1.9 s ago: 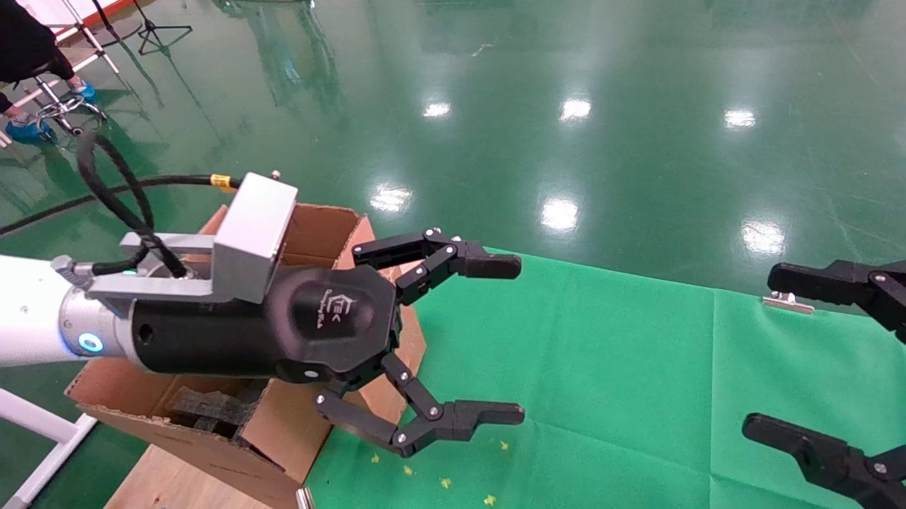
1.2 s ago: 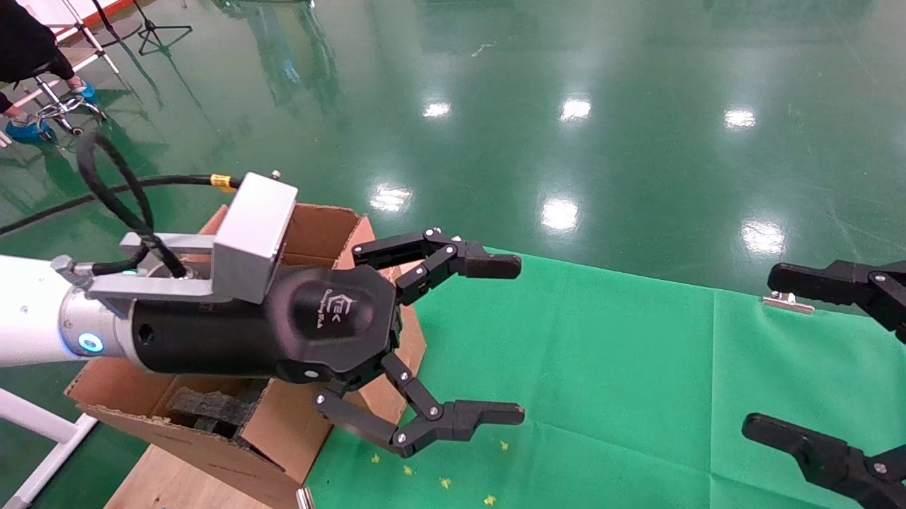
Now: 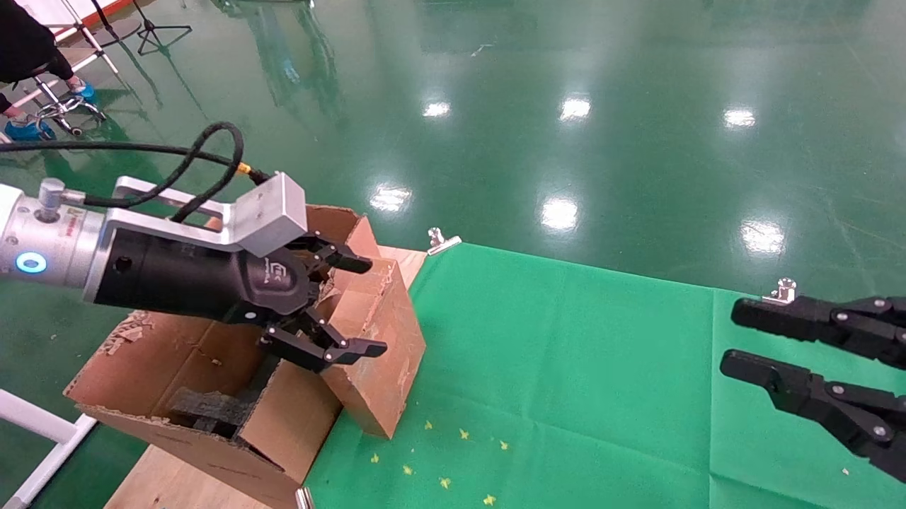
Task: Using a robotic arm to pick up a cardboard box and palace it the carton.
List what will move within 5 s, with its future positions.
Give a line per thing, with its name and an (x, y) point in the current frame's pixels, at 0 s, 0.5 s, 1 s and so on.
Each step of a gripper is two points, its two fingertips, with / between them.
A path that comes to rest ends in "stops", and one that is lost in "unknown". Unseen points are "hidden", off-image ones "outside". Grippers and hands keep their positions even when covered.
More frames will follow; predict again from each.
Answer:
small taped cardboard box: (369, 346) (369, 346) (369, 346) (369, 346) (369, 346) (370, 345) (375, 338) (379, 331) (310, 160) (206, 191) (186, 238)
robot's left gripper: (383, 339)/(375, 272) (376, 321)/(357, 270) (379, 318)/(350, 283) (384, 331)/(352, 300) (392, 334)/(359, 304) (391, 334)/(362, 308) (387, 330)/(371, 315) (381, 287)/(374, 282) (298, 138)/(292, 136) (190, 173)/(184, 171) (172, 246)/(166, 244)
robot's right gripper: (873, 405)/(882, 352) (871, 384)/(873, 370) (871, 380)/(872, 373) (871, 380)/(872, 373) (871, 381)/(873, 371) (872, 399)/(879, 356) (888, 439)/(903, 333) outside stops

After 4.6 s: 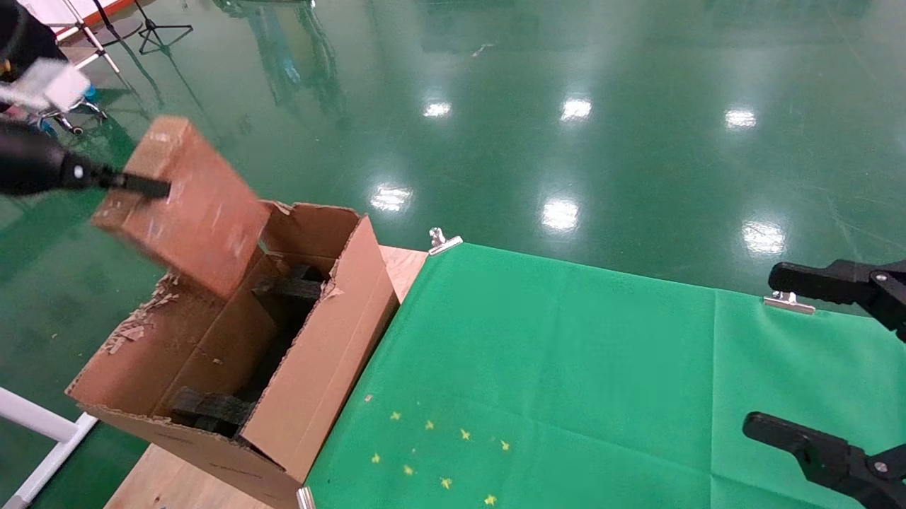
small taped cardboard box: (184, 208) (187, 246) (190, 284) (195, 308) (201, 322) (209, 334) (218, 343) (223, 348) (229, 354) (239, 362) (249, 370)
robot's left gripper: (181, 191)/(176, 189) (172, 255)/(167, 253) (175, 274)/(171, 272) (184, 284)/(179, 283) (192, 305)/(188, 303) (206, 320)/(201, 318) (221, 336)/(217, 334) (231, 345)/(227, 344) (231, 342)/(222, 339) (237, 333)/(213, 324) (269, 276)/(232, 268)

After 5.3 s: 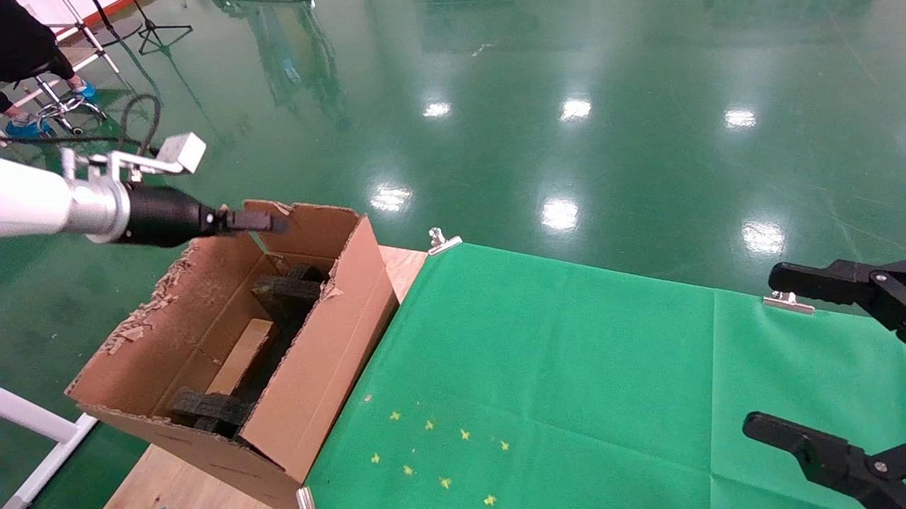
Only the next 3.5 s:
robot's left gripper: (296, 224)/(259, 226) (317, 197)/(285, 206) (364, 197)/(334, 194) (417, 212)/(392, 190) (466, 257)/(448, 205) (510, 368)/(506, 261) (518, 423)/(521, 290) (516, 409)/(517, 283)

